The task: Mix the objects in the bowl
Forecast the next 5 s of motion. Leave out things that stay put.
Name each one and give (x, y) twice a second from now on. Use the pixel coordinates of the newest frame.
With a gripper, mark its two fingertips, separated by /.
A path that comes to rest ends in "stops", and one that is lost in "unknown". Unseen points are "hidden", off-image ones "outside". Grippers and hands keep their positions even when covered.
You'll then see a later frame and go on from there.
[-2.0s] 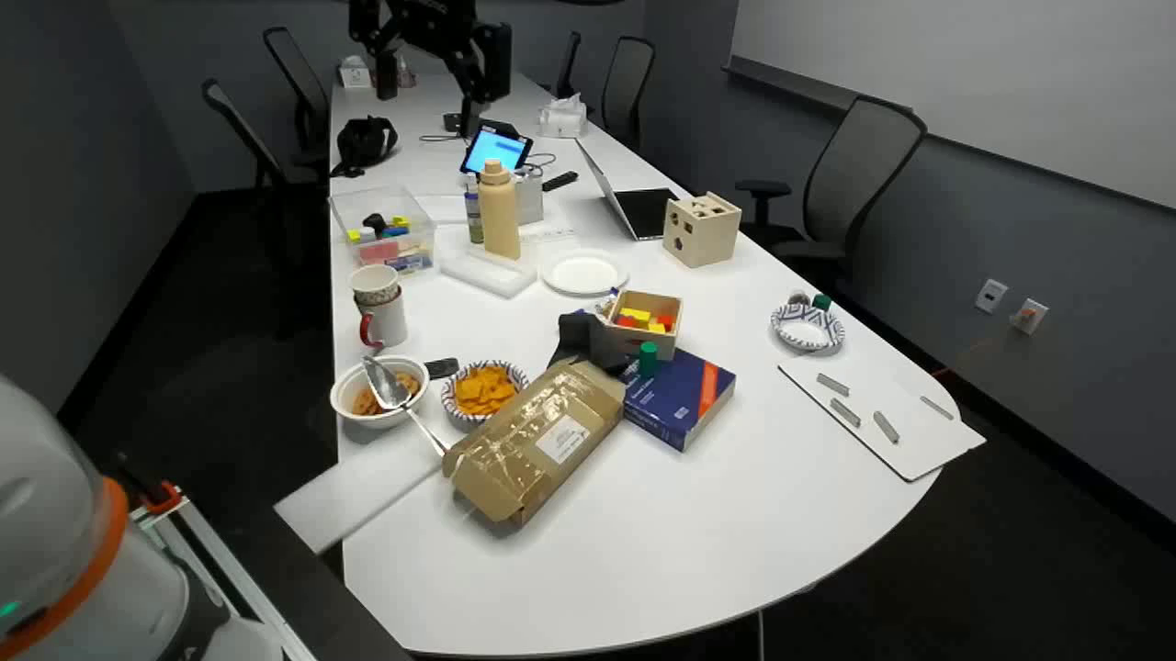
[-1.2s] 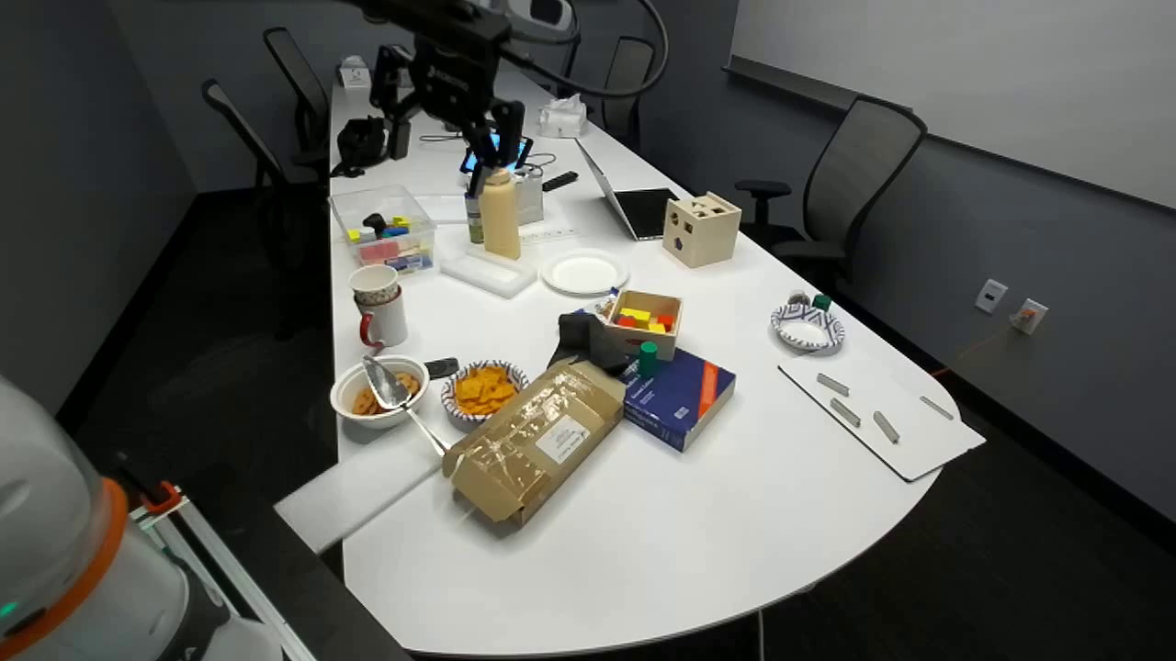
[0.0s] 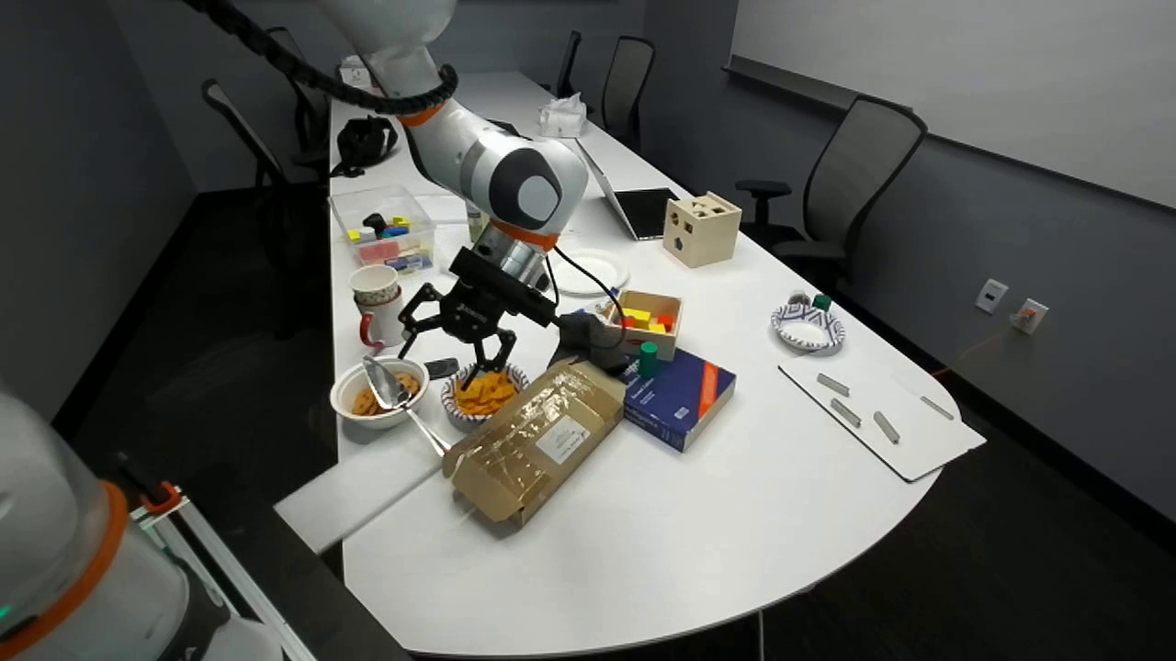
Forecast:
gripper: (462, 388)/(404, 360) (461, 392)/(405, 364) (458, 416)/(404, 393) (453, 429)/(401, 410) (448, 437)/(397, 424) (438, 443)/(387, 432) (431, 447)/(381, 433) (427, 452)/(379, 437) (427, 454)/(378, 438) (417, 459)/(379, 445) (401, 457)/(392, 454)

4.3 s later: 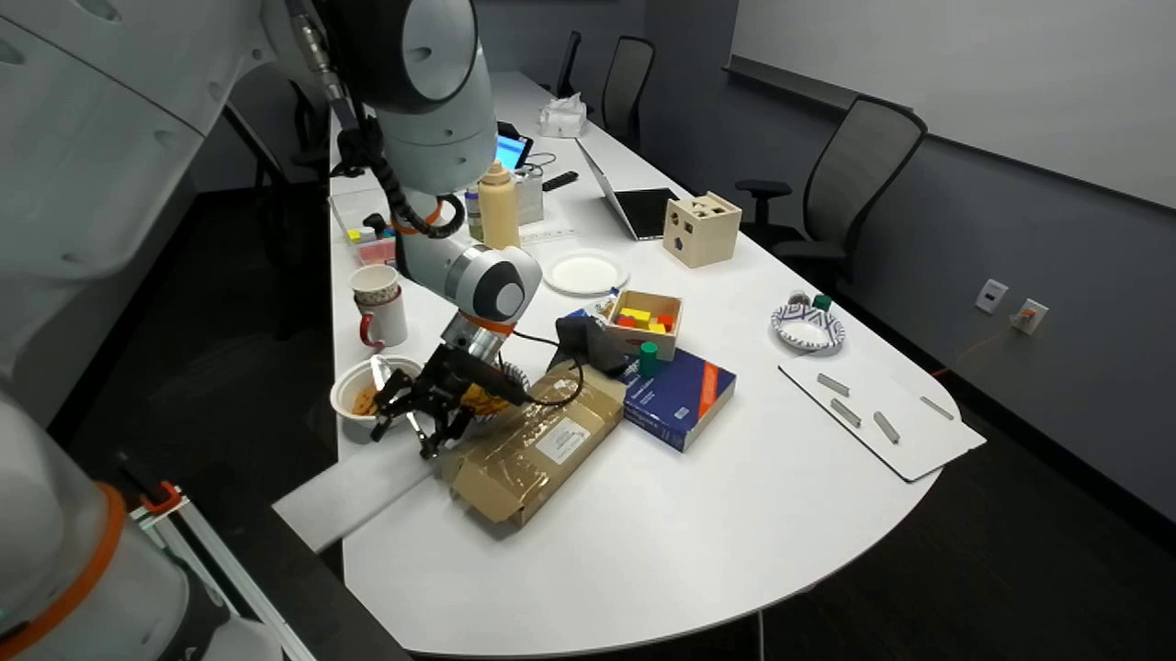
metal spoon: (401, 402) (399, 405) (398, 408) (396, 409) (394, 408) (392, 406) (393, 406) (399, 389) (407, 386) (412, 384) (414, 380)
white bowl with snacks: (379, 393) (378, 393) (377, 393) (376, 393) (376, 394) (375, 394) (377, 395) (383, 393) (385, 392) (395, 387) (406, 381)
gripper: (424, 456)/(378, 440) (405, 459)/(387, 452) (397, 456)/(397, 455) (402, 455)/(401, 454) (420, 436)/(403, 431) (411, 442)/(406, 441) (408, 446)/(406, 445) (419, 421)/(417, 421) (424, 411)/(422, 410) (418, 415)/(415, 415) (413, 410)/(410, 410)

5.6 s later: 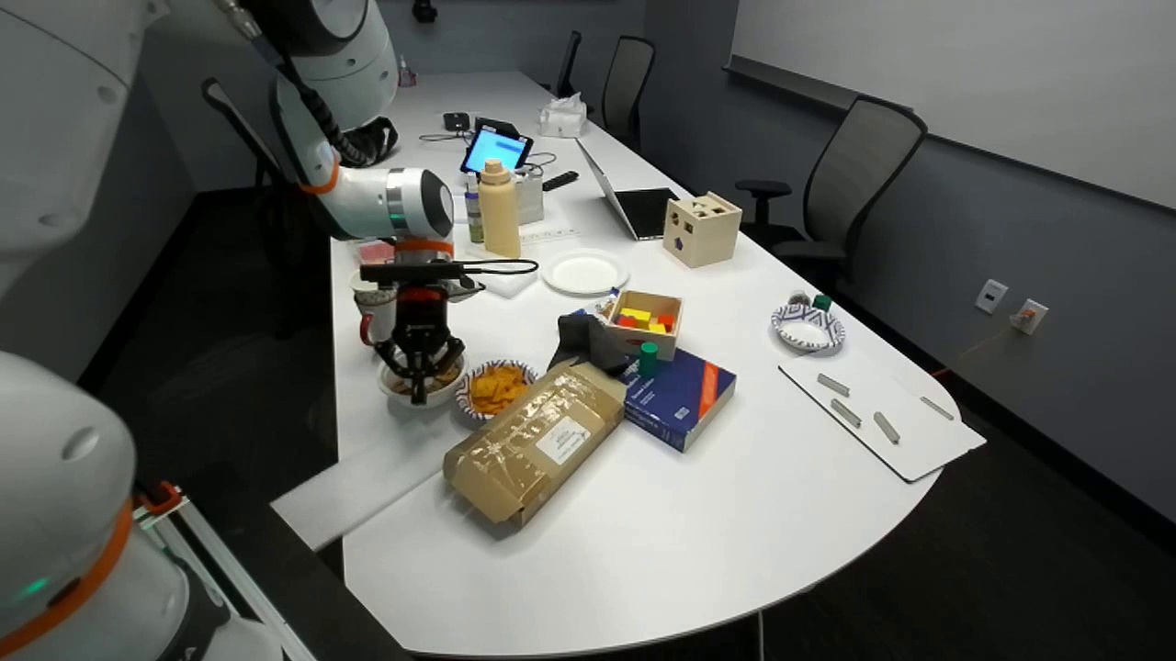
metal spoon: (417, 375) (430, 372) (440, 368) (448, 360) (437, 361) (425, 364) (413, 364) (416, 363) (422, 368) (415, 375) (402, 377)
white bowl with snacks: (421, 375) (427, 373) (430, 372) (430, 371) (431, 371) (429, 372) (423, 374) (420, 366) (421, 367) (417, 384) (409, 395)
gripper: (423, 403)/(421, 403) (424, 402)/(421, 403) (456, 394)/(454, 394) (458, 386)/(455, 386) (438, 368)/(436, 368) (428, 393)/(425, 393) (415, 389)/(412, 389) (420, 390)/(418, 390) (439, 396)/(437, 396) (417, 403)/(415, 403) (401, 400)/(398, 400)

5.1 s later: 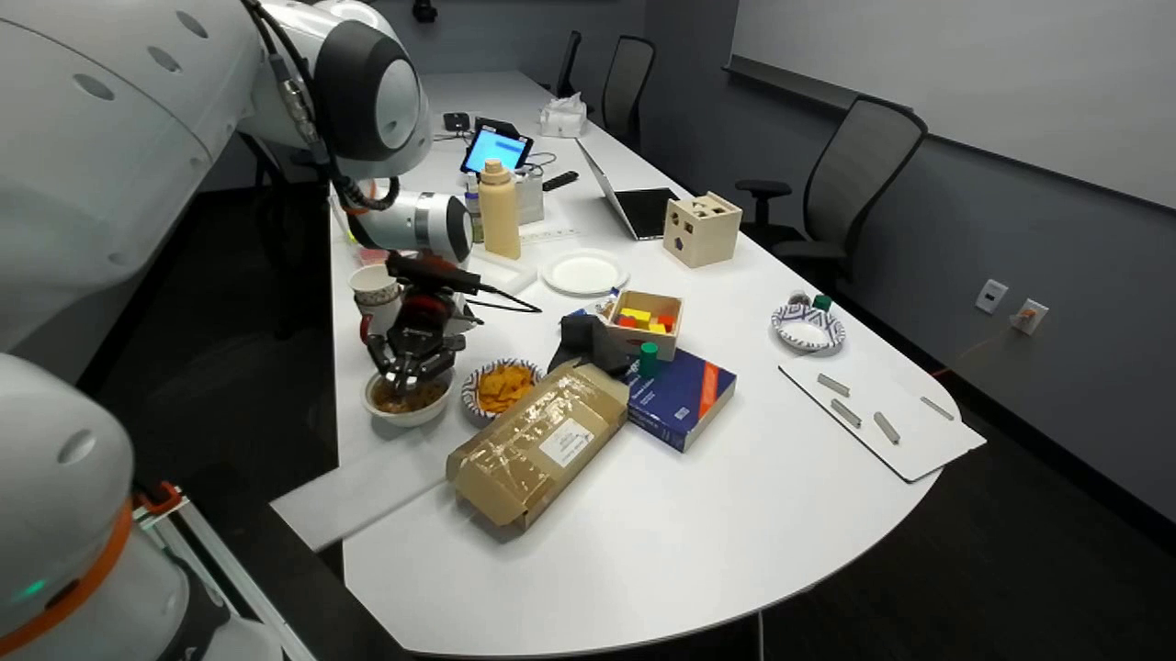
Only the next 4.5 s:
white bowl with snacks: (408, 395) (419, 378) (417, 387) (408, 395) (406, 383) (405, 374) (404, 374) (406, 371) (408, 364) (411, 357)
gripper: (399, 400)/(397, 399) (425, 405)/(423, 405) (420, 406)/(418, 406) (406, 406)/(404, 405) (395, 394)/(392, 394) (414, 399)/(412, 399) (399, 395)/(397, 395) (394, 393)/(392, 392) (415, 406)/(413, 405) (416, 416)/(408, 415)

